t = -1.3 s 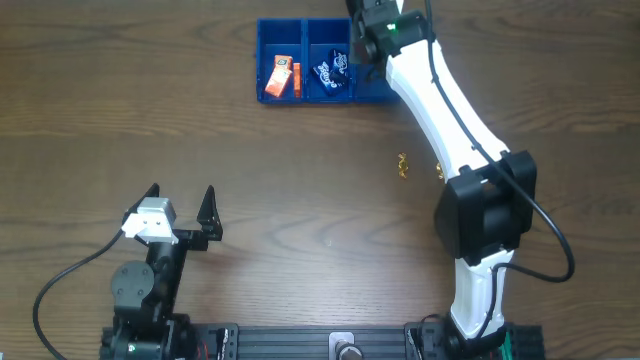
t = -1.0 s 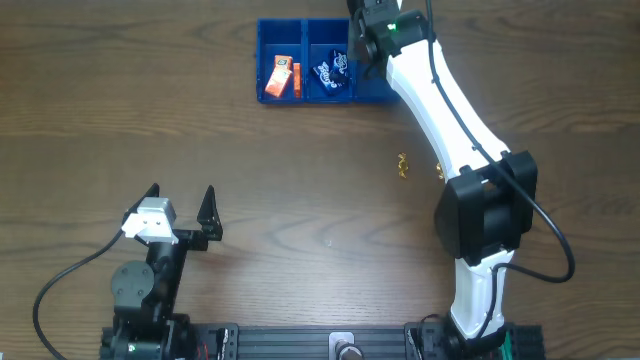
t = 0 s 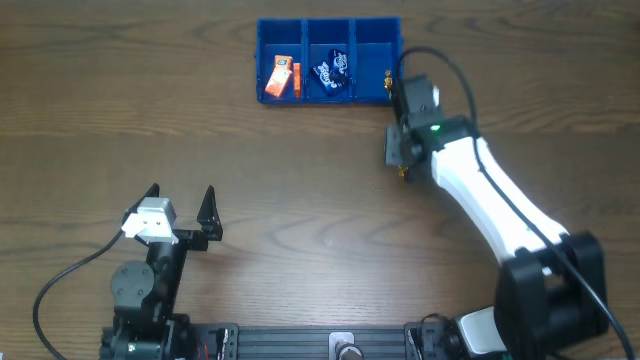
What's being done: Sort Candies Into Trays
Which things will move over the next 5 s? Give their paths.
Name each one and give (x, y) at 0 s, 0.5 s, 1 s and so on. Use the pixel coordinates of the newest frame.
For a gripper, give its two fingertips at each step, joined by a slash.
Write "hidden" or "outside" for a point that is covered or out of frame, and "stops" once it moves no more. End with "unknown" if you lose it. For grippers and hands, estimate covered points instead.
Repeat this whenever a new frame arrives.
gold wrapped candy: (403, 165) hidden hidden hidden hidden hidden (371, 73) (366, 61) (362, 53) stops
robot's right gripper: (394, 148)/(423, 149) (390, 164)/(413, 166) (394, 159)/(414, 161) (397, 162)/(409, 163) (400, 164)/(405, 165) (390, 28)/(397, 29) (373, 43)/(380, 44) (365, 52)/(402, 53) (418, 109)/(460, 114) (421, 163)/(459, 167) (424, 166)/(455, 170)

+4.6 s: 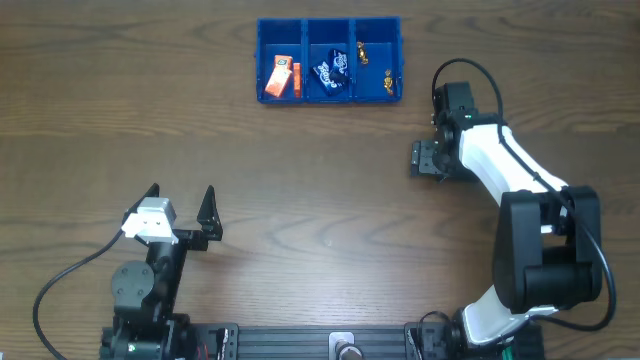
robot's right gripper: (421, 165)/(458, 169) (426, 168)/(455, 171) (431, 165)/(450, 167) (436, 165)/(445, 166) (432, 164)/(439, 165) (388, 48)/(396, 48) (368, 44)/(376, 44) (358, 42)/(390, 41) (370, 37)/(419, 37) (436, 105)/(497, 105) (443, 167)/(500, 166)

